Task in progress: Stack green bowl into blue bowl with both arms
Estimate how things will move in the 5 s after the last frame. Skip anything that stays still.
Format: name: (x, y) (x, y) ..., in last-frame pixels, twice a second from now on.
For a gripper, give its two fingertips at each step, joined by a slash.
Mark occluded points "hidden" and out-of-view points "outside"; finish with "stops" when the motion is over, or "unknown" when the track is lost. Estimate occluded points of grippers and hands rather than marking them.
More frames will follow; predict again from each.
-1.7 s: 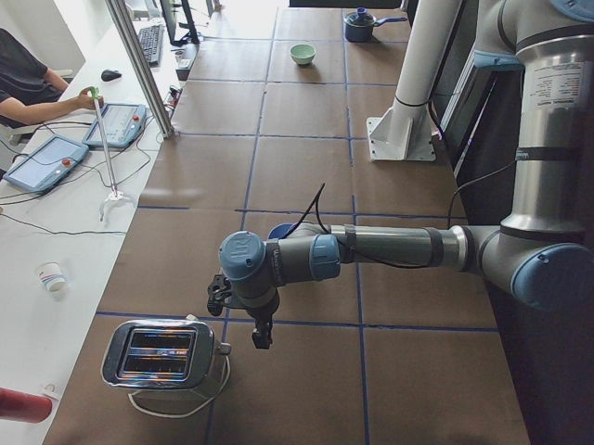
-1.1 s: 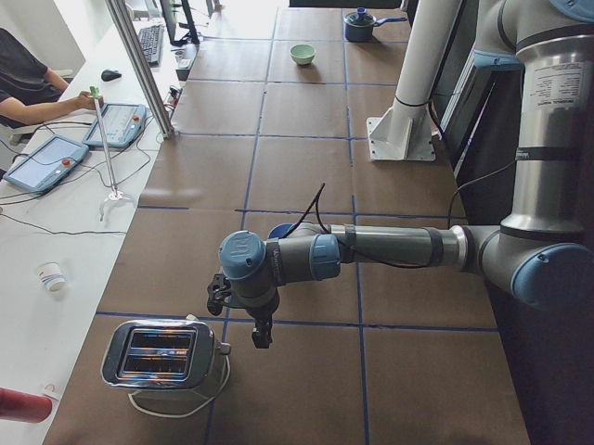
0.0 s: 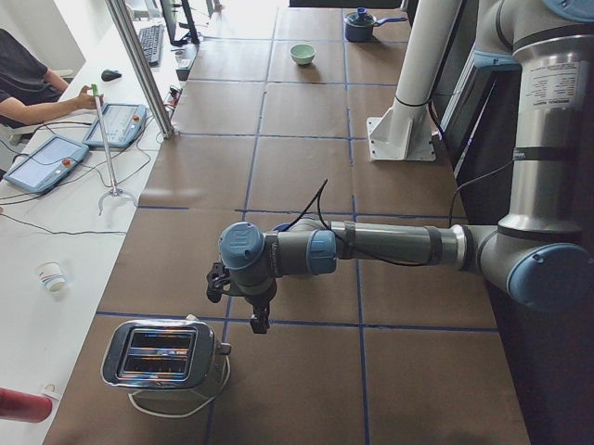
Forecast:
blue bowl: (286, 241) (286, 241) (286, 241) (286, 242) (287, 239) (286, 214) (279, 156) (287, 134) (292, 128) (296, 130) (298, 131)
robot's left gripper: (267, 328)/(272, 294) (275, 288)/(275, 258) (292, 264)/(289, 239) (296, 267)/(293, 245) (295, 262)/(294, 255) (295, 233)/(295, 232) (287, 169)/(287, 168) (297, 144)/(296, 143) (301, 140)/(300, 139) (303, 139)/(303, 138) (305, 143)/(301, 133)

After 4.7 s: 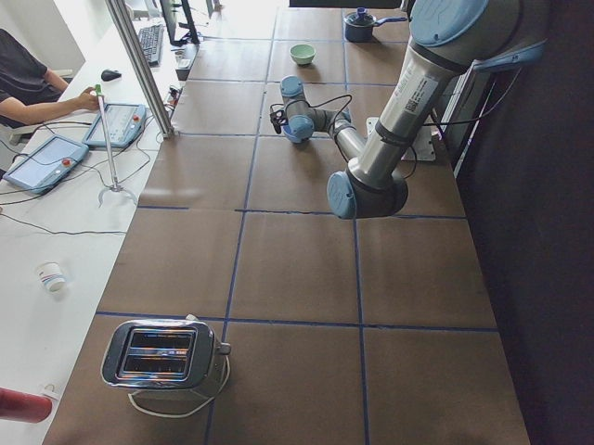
green bowl: (303, 55) (303, 55) (303, 55) (303, 55) (303, 55) (303, 55) (301, 54) (300, 53) (292, 55) (285, 68) (294, 95)
robot's left gripper: (304, 139)/(303, 137) (302, 143)/(296, 128) (298, 146)/(294, 128) (291, 164)/(286, 146) (287, 176)/(282, 157) (287, 175)/(282, 156) (287, 175)/(282, 156) (287, 175)/(282, 156) (287, 177)/(282, 158) (284, 188)/(280, 168) (279, 204)/(277, 184)
robot's right gripper: outside outside (298, 5)/outside (299, 24)/(300, 19) (304, 40)/(306, 34) (308, 49)/(309, 42) (309, 52)/(309, 48) (306, 50)/(306, 50) (294, 50)/(294, 50) (284, 66)/(284, 66) (295, 95)/(295, 95)

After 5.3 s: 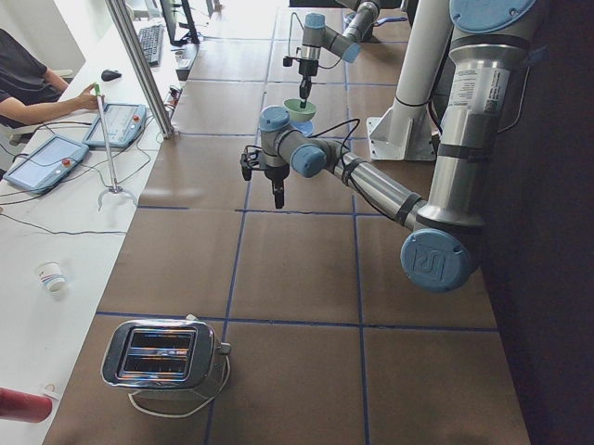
green bowl: (300, 110) (299, 113) (299, 116) (298, 123) stops
robot's left gripper: (280, 208)/(278, 187) (280, 209)/(278, 188) (280, 209)/(278, 188) (280, 209)/(278, 188) (280, 209)/(278, 188) (276, 216)/(275, 194) (267, 256)/(269, 229) (261, 314)/(265, 281) (269, 335)/(270, 300) (269, 341)/(270, 306) (268, 346)/(271, 310)
robot's right gripper: (303, 106)/(303, 106) (304, 110)/(304, 110) (302, 112)/(302, 112) (301, 113)/(302, 112) (295, 108)/(300, 104) (285, 86)/(288, 78) (281, 52)/(280, 42) (289, 19)/(285, 11) (297, 8)/(294, 2) (297, 2)/outside (299, 2)/outside

